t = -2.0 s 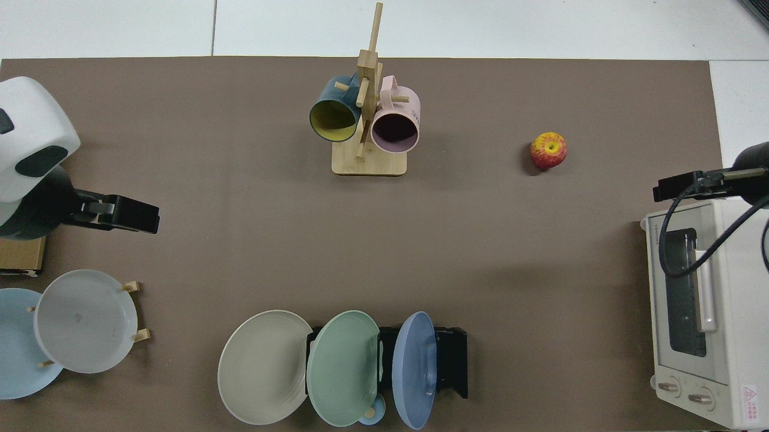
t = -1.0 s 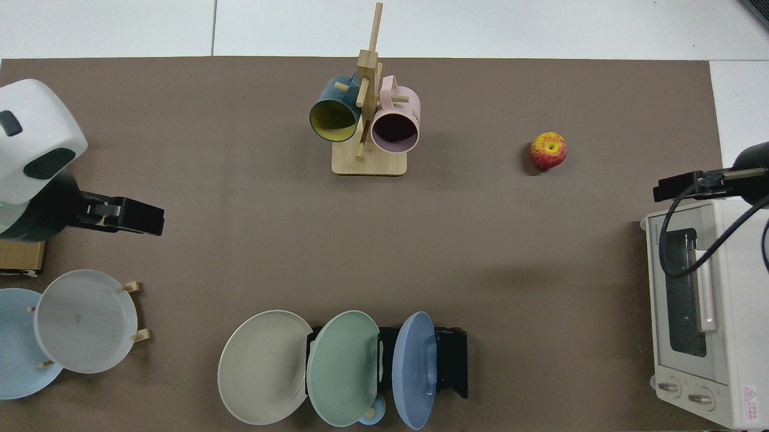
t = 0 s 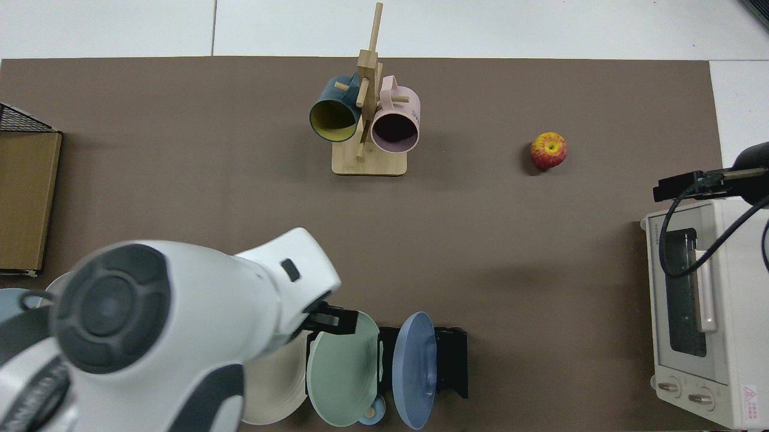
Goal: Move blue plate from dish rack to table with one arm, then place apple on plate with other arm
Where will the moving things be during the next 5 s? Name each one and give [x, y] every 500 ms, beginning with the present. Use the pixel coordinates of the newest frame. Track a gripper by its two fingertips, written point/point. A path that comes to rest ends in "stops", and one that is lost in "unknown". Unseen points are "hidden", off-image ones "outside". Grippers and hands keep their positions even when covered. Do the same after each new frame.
blue plate: [415, 370] [415, 370] [415, 370] [415, 372] [398, 356] [362, 305] [330, 256] [326, 242] [342, 230] [358, 225] [365, 224]
red apple: [548, 150] [548, 150] [548, 150] [548, 150] [548, 150] [548, 150] [548, 150] [551, 152] [598, 160] [615, 165] [616, 167]
robot's left gripper: [355, 325]/[295, 314] [419, 366]/[365, 358] [425, 372]/[390, 368] [411, 373]/[403, 372] [395, 356]/[387, 356] [332, 276]/[324, 275] [307, 234]/[301, 234] [311, 240]/[308, 240] [328, 229]/[325, 230] [342, 221]/[334, 223] [342, 215]/[324, 219]
robot's right gripper: [720, 193]/[661, 196] [697, 162]/[643, 163] [632, 143]/[588, 143] [583, 137]/[542, 140] [572, 133]/[532, 138] [566, 134]/[527, 140] [555, 139]/[529, 144] [565, 136]/[539, 139] [610, 142]/[580, 146] [623, 151]/[593, 154] [621, 151]/[591, 155]

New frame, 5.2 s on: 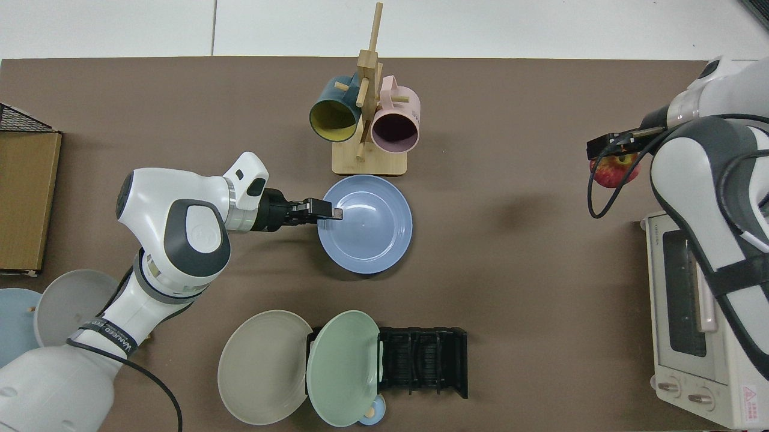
red apple: [615, 167] [596, 167] [504, 189] [410, 219] [380, 230] [374, 233] stops
robot's left gripper: [340, 214]/[320, 218] [321, 226]/[294, 227] [253, 233]/[201, 229] [188, 216]/[118, 215] [179, 227]/[107, 226] [149, 227]/[76, 232] [118, 223]/[46, 232] stops
robot's right gripper: [614, 151]/[584, 155] [599, 153]/[568, 155] [506, 173]/[474, 171] [412, 210]/[380, 208] [390, 212]/[362, 212] [384, 217]/[356, 217] [387, 219]/[359, 220] [398, 211]/[355, 211] [485, 173]/[436, 170] [625, 178]/[570, 179] [712, 203]/[656, 201]

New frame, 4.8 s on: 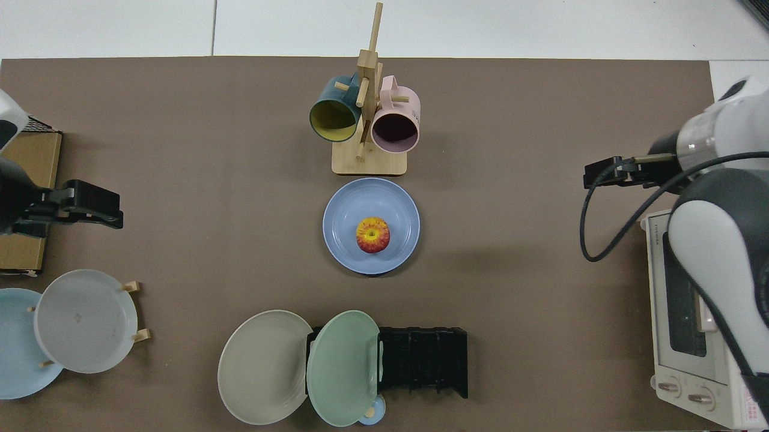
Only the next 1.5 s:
robot's right gripper: [693, 197]/[638, 197] [726, 198]/[667, 199] stops

